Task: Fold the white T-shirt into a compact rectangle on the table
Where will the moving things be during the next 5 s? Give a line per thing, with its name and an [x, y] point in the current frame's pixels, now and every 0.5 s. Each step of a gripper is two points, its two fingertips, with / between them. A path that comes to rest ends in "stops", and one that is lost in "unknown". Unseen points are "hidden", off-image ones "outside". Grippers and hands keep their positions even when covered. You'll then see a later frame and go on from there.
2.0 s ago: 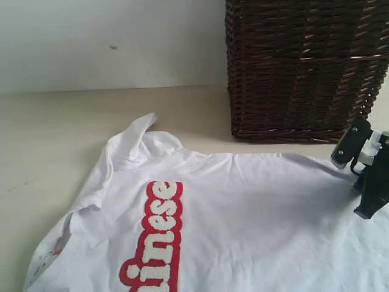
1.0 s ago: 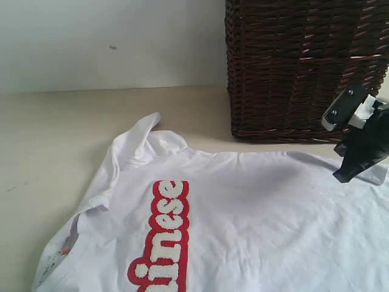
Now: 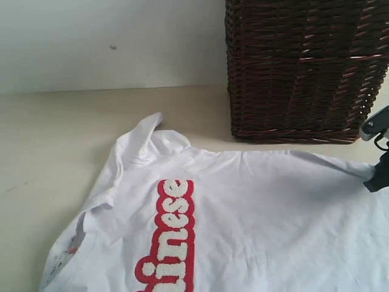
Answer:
robot's right gripper: [381, 176]/[381, 176] [358, 165]/[372, 155] [328, 156]/[333, 152] [282, 207]/[284, 202] [256, 215]/[258, 209] [250, 207]/[254, 198] [284, 159]/[292, 148] [301, 192]/[302, 191] [328, 220]/[328, 220] [330, 175]/[336, 159] [356, 189]/[364, 176]

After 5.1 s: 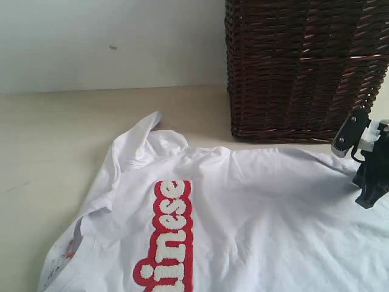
robot's right gripper: [357, 186]/[363, 176] [361, 158]/[361, 158] [369, 208]/[369, 208] outside/[382, 189] outside outside outside outside outside stops

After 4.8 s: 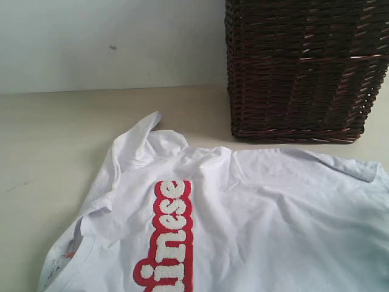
robot's left gripper: outside outside outside outside outside outside outside [76, 150]/[76, 150] [99, 172]/[104, 186] [99, 175]/[106, 201] [100, 189]/[101, 219]

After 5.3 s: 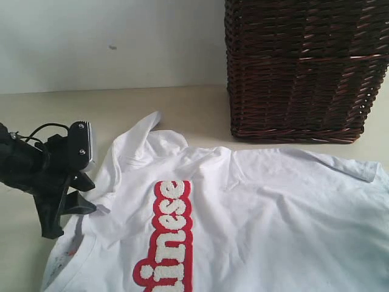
white T-shirt: [224, 223] [222, 222] [217, 221] [215, 221] [215, 221] [215, 221] [215, 221] [214, 221] [214, 221] [214, 221] [212, 217]
robot's left gripper: [94, 187]/[94, 210] [88, 187]/[89, 189] [57, 198]/[61, 217] [62, 189]/[67, 223] [72, 214]/[54, 278] [80, 198]/[63, 264] [90, 227]/[70, 290] [82, 237]/outside [83, 236]/outside [81, 234]/outside [81, 235]/outside

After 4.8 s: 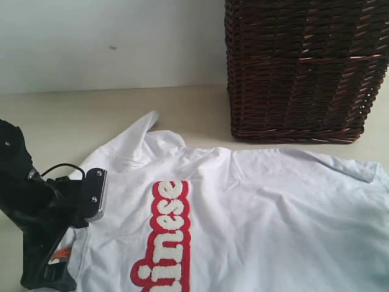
white T-shirt: [214, 221] [209, 211] [205, 200] [198, 184] [181, 145] [163, 198] [161, 239] [91, 271] [157, 246] [165, 148] [164, 198]
robot's left gripper: [81, 235]/outside [79, 244]/[73, 276] [58, 253]/[57, 257] outside outside outside outside outside [48, 159]/[51, 162] [36, 59]/[39, 62] outside

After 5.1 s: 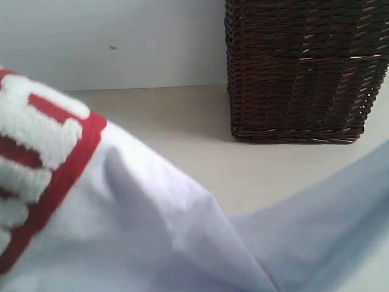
white T-shirt: [164, 216] [128, 268] [150, 244] [189, 193] [189, 119] [185, 111] [187, 214] [180, 225] [174, 231] stops
robot's left gripper: outside outside [19, 168]/[21, 171] [2, 137]/[5, 139] outside outside outside outside outside/[29, 137] outside outside
robot's right gripper: outside outside outside outside outside outside outside outside outside [368, 183]/[376, 155] outside

